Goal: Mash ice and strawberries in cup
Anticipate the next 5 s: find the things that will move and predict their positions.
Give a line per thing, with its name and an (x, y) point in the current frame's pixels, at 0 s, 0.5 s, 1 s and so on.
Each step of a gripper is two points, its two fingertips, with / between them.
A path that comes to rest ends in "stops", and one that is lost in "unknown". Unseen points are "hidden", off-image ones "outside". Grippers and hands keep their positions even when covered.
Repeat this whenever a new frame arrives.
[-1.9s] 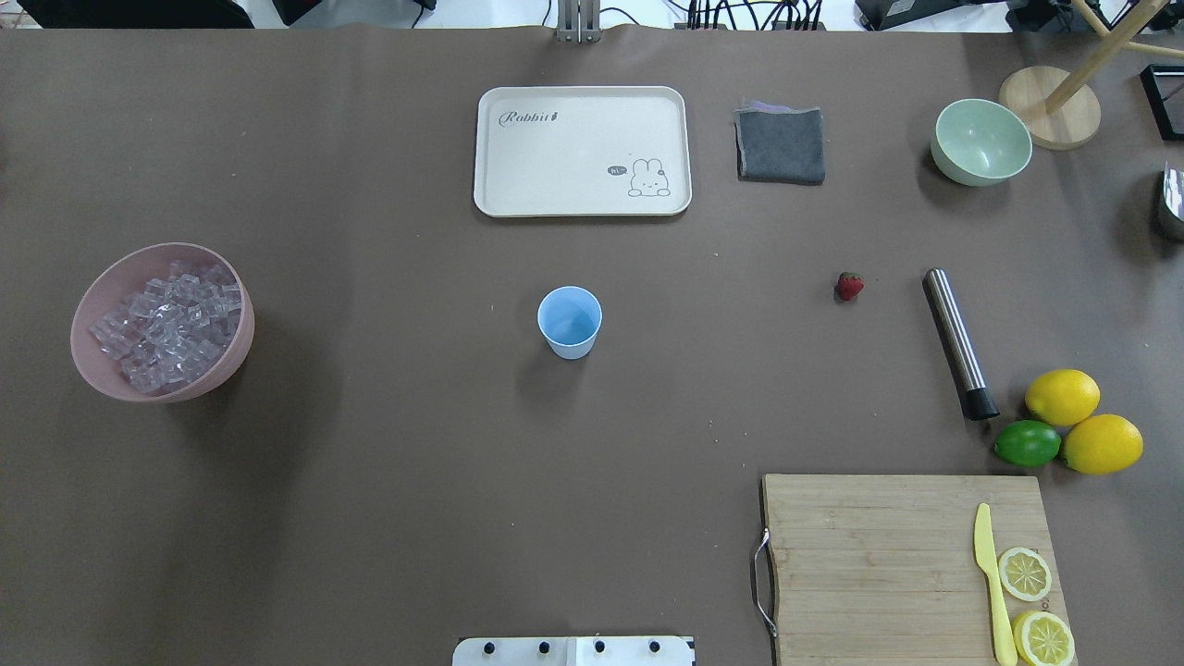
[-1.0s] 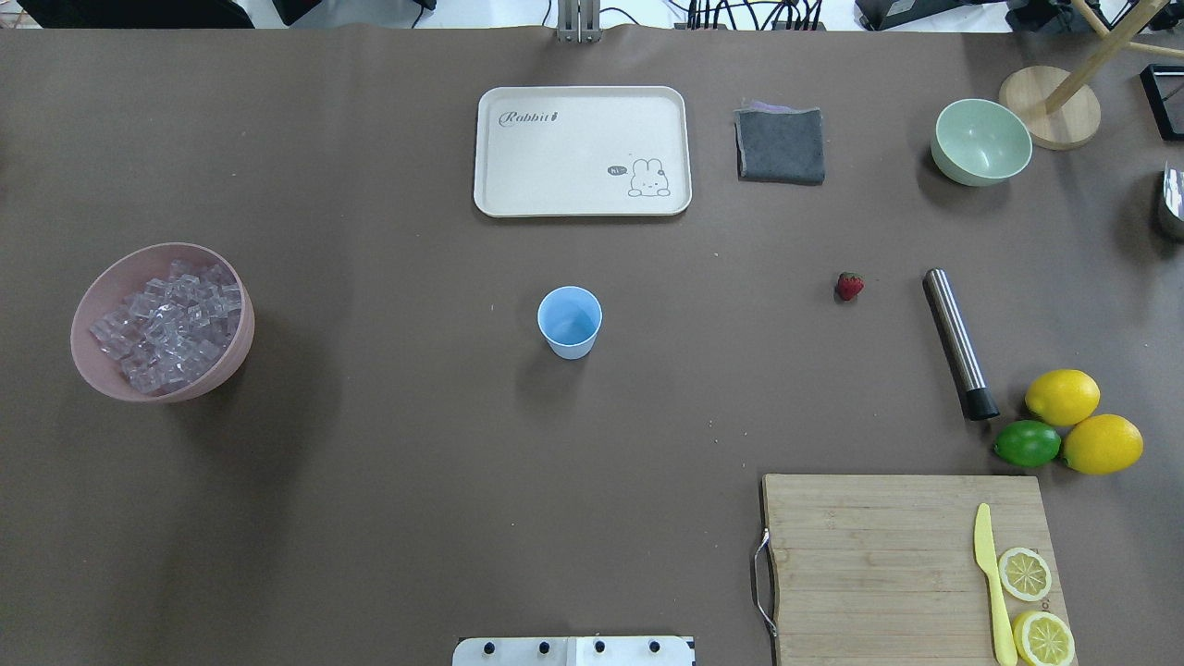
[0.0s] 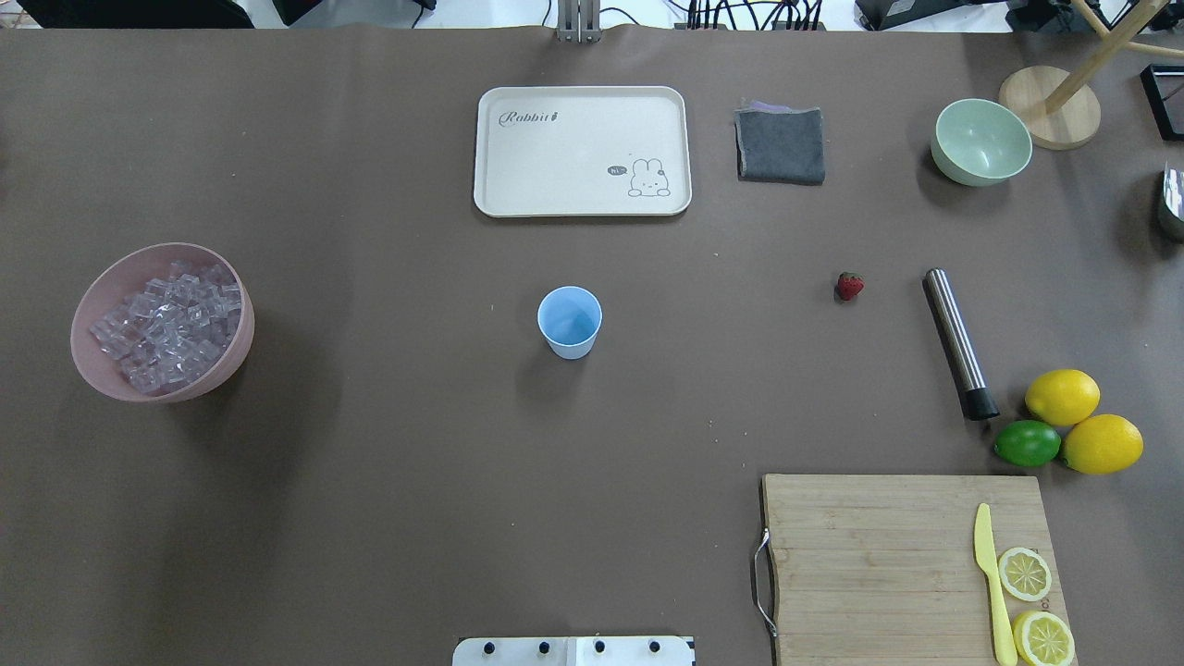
robot's left gripper: outside outside outside (61, 270)/(129, 280) (120, 306)/(187, 318) (133, 321)/(197, 334) (139, 327)/(196, 338) (145, 333)/(201, 345) (150, 337)/(201, 348) (155, 340)/(200, 350) (168, 343)/(192, 348)

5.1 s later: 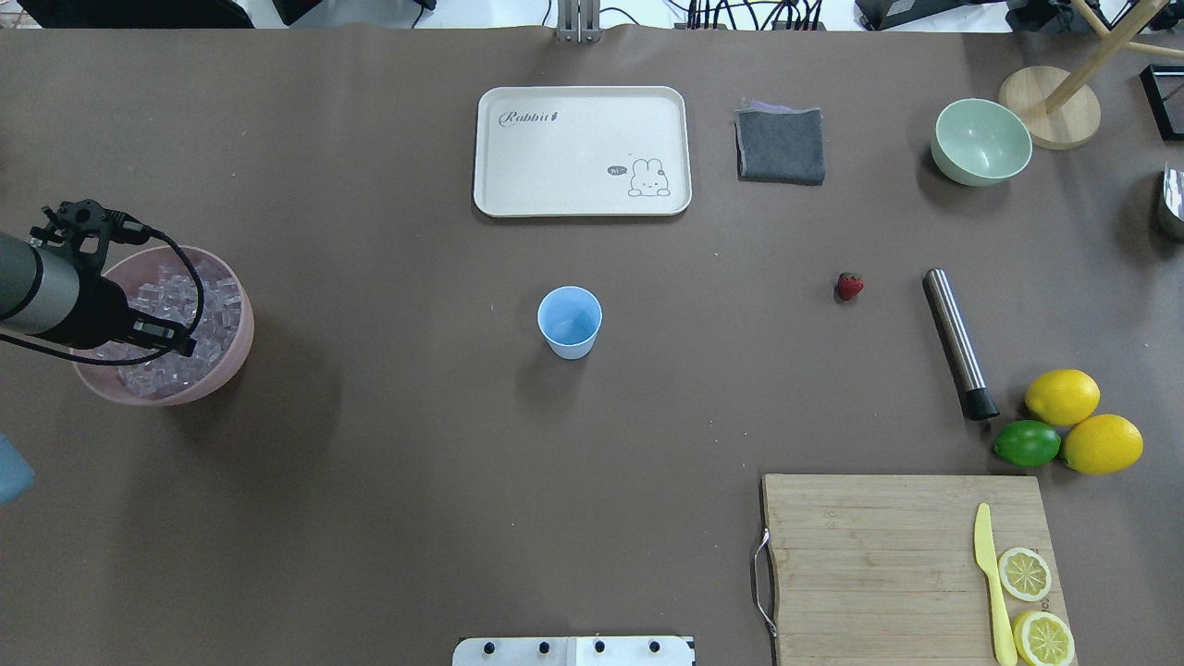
clear ice cube: (192, 344) (193, 337) (228, 308) (304, 289) (405, 293) (507, 297) hidden hidden hidden hidden hidden
robot's left gripper: (169, 343)/(191, 348) (169, 336)/(191, 341) (194, 316)/(216, 321) (284, 286)/(306, 289) (380, 299)/(405, 300) (466, 329)/(492, 329) (520, 329)/(546, 327) (544, 328)/(570, 326) (552, 320)/(579, 318) (526, 315)/(596, 311) (436, 323)/(510, 326)

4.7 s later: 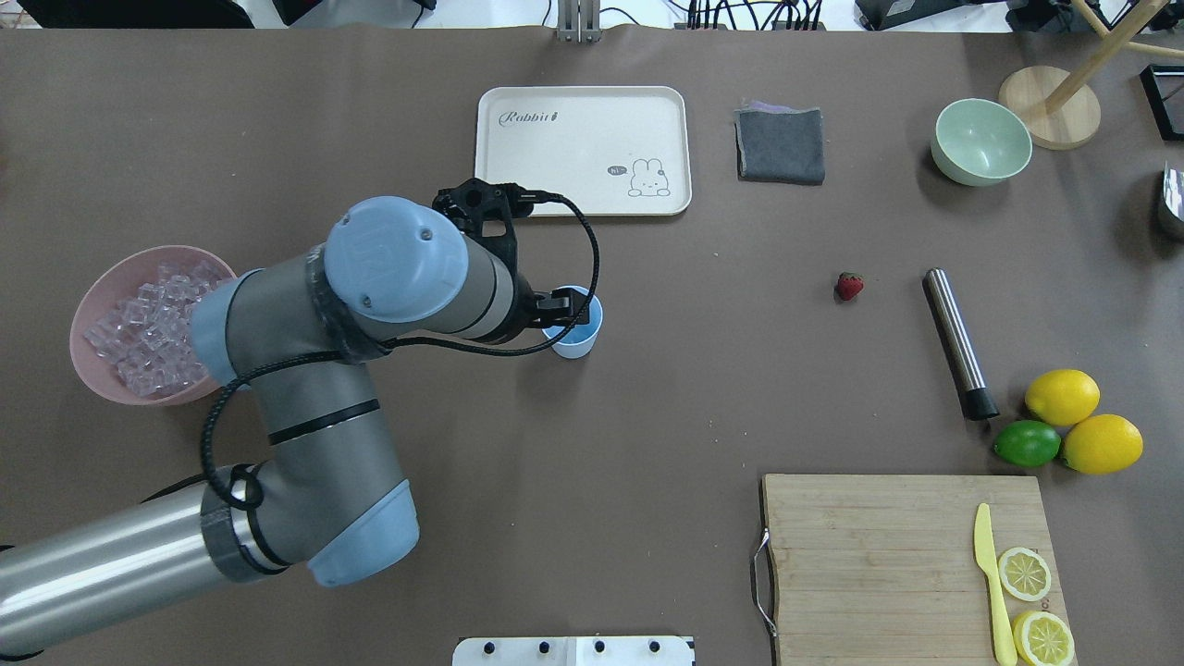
robot's left gripper: (494, 322)/(567, 319) (384, 311)/(459, 321) (259, 268)/(329, 291) (179, 269)/(246, 293) (147, 300)/(207, 325) (139, 308)/(199, 333) (133, 315)/(193, 338) (133, 317)/(193, 340) (146, 313)/(202, 333) (144, 317)/(201, 337) (150, 327)/(206, 348)

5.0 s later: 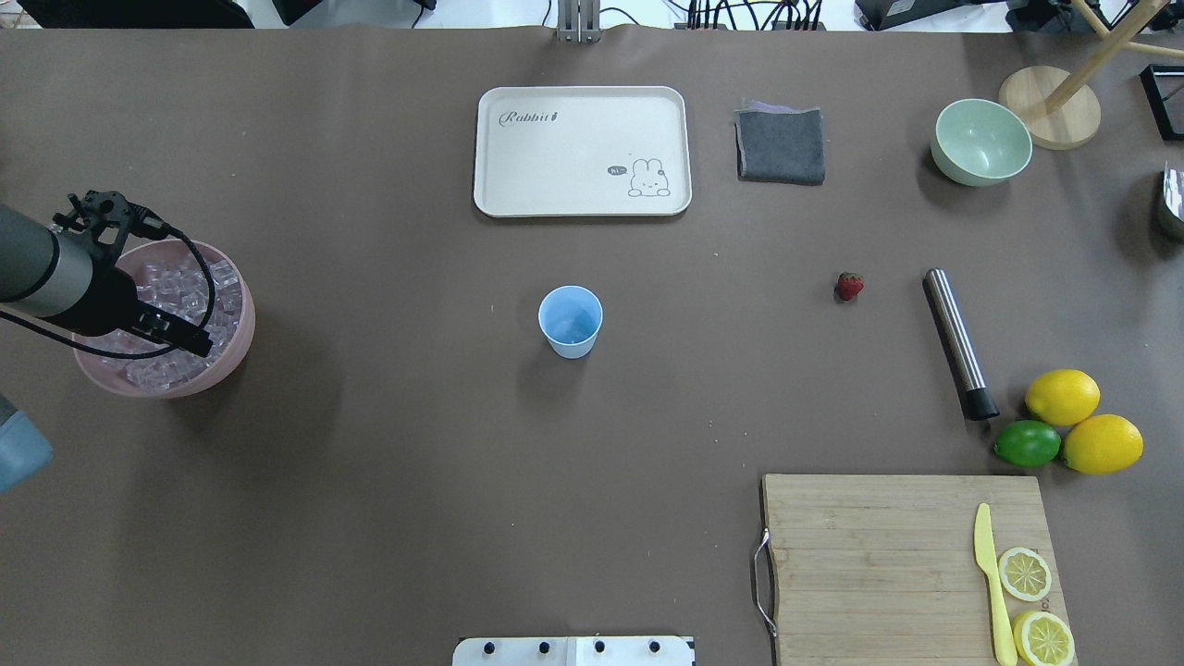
robot's left gripper: (150, 327)/(206, 348) (155, 335)/(211, 356) (158, 335)/(210, 355) (168, 337)/(207, 352) (185, 340)/(191, 342) (186, 333)/(186, 333) (173, 296)/(205, 307) (182, 260)/(234, 277) (189, 252)/(229, 274) (197, 255)/(233, 277) (205, 262)/(236, 282)

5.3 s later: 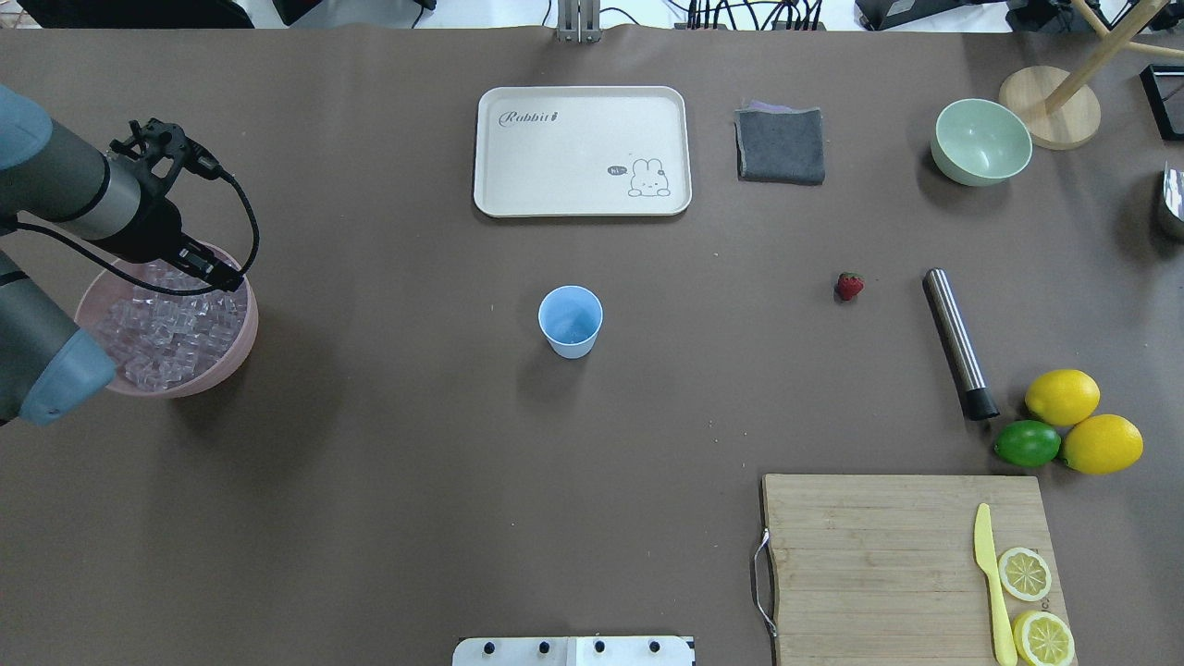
clear ice cube: (233, 281) (233, 281) (231, 281) (230, 278) (229, 271) (257, 246) (410, 269) (539, 284) (582, 295) (570, 323) (564, 328)
robot's left gripper: (206, 264)/(237, 284) (208, 266)/(236, 284) (208, 266)/(234, 285) (215, 268)/(230, 279) (207, 256)/(221, 267) (240, 242)/(256, 248) (393, 270)/(413, 271) (507, 300)/(527, 298) (548, 312)/(568, 307) (526, 316)/(581, 303) (426, 319)/(503, 324)

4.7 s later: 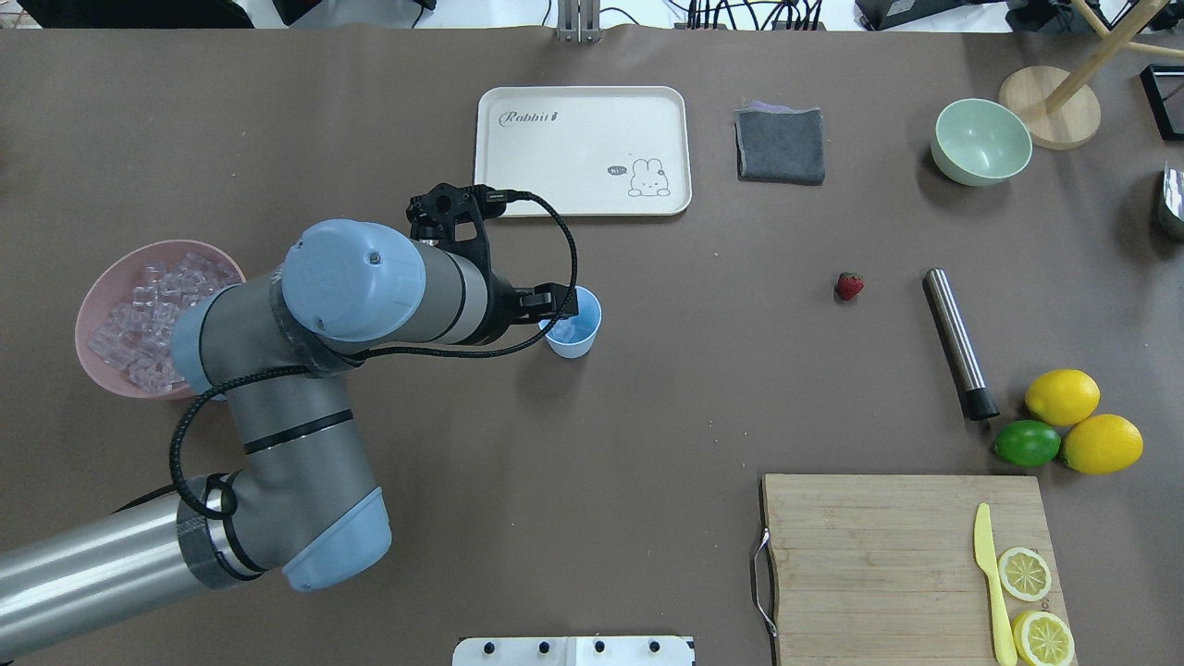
robot's left gripper: (489, 319)/(561, 310) (360, 305)/(437, 321) (225, 262)/(295, 294) (173, 264)/(236, 299) (156, 254)/(215, 288) (154, 259)/(212, 290) (152, 269)/(213, 294) (152, 272)/(214, 295) (158, 270)/(220, 291) (167, 271)/(226, 290) (189, 281)/(222, 293)

